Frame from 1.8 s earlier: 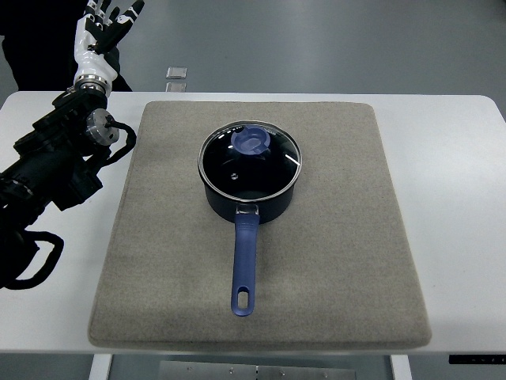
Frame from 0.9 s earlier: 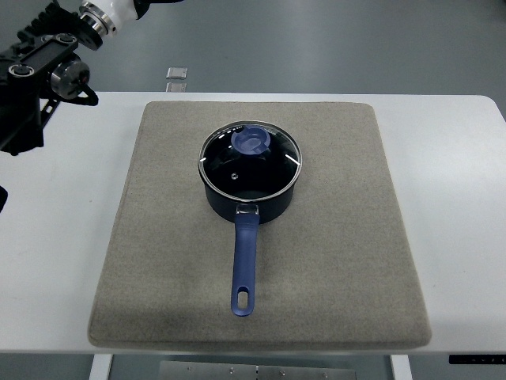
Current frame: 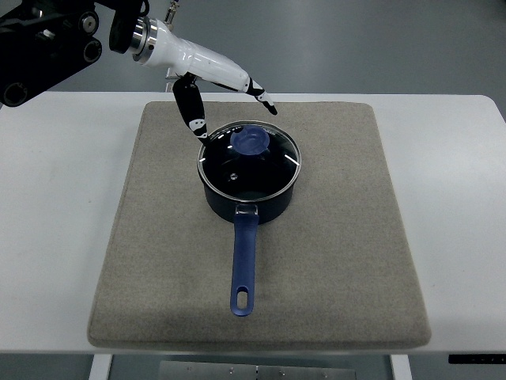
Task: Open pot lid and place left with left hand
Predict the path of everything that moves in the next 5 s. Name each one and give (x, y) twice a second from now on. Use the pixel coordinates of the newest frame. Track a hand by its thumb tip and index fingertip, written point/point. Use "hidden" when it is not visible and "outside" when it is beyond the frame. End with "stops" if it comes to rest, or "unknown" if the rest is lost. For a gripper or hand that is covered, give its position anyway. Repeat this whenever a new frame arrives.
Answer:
white and black robot hand: (208, 144)/(276, 113) (212, 138)/(282, 117) (210, 139)/(280, 125) (205, 150)/(275, 137) (208, 155)/(278, 141) (205, 156)/(276, 140) (206, 157)/(276, 141) (207, 162)/(277, 145) (212, 160)/(280, 143) (217, 160)/(281, 145) (226, 155)/(278, 143)

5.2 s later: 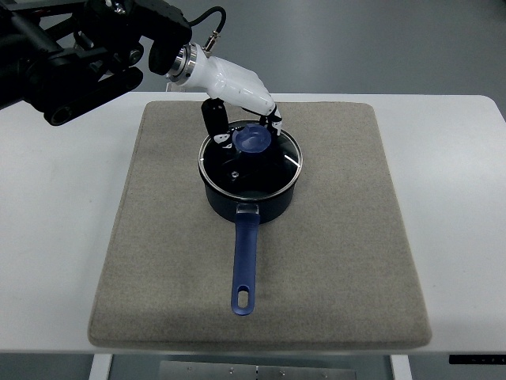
glass pot lid with blue knob: (251, 160) (250, 158) (251, 162) (249, 157) (239, 133) (190, 111) (155, 110) (151, 143) (155, 152) (159, 155) (163, 158)
white and black robot hand: (231, 151)/(276, 141) (232, 153)/(274, 143) (233, 156)/(272, 147) (233, 152)/(270, 143) (224, 128)/(257, 118) (180, 108)/(206, 95) (145, 108)/(170, 94) (142, 141)/(166, 128) (145, 150)/(168, 137) (149, 153)/(172, 140) (154, 156)/(176, 142)

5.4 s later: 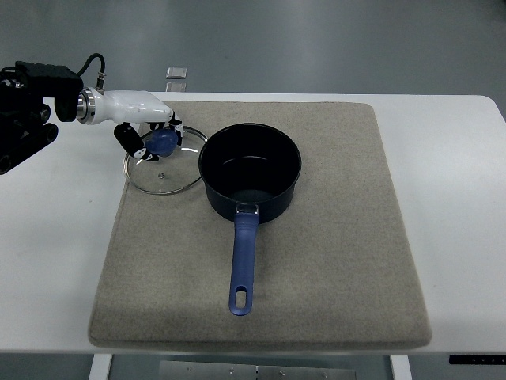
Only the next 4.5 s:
white and black robot hand: (157, 159)/(179, 144) (157, 162)/(179, 147) (154, 169)/(195, 142) outside outside outside (125, 1)/(91, 0) (128, 1)/(96, 0) (123, 2)/(96, 0) (116, 5)/(95, 0)

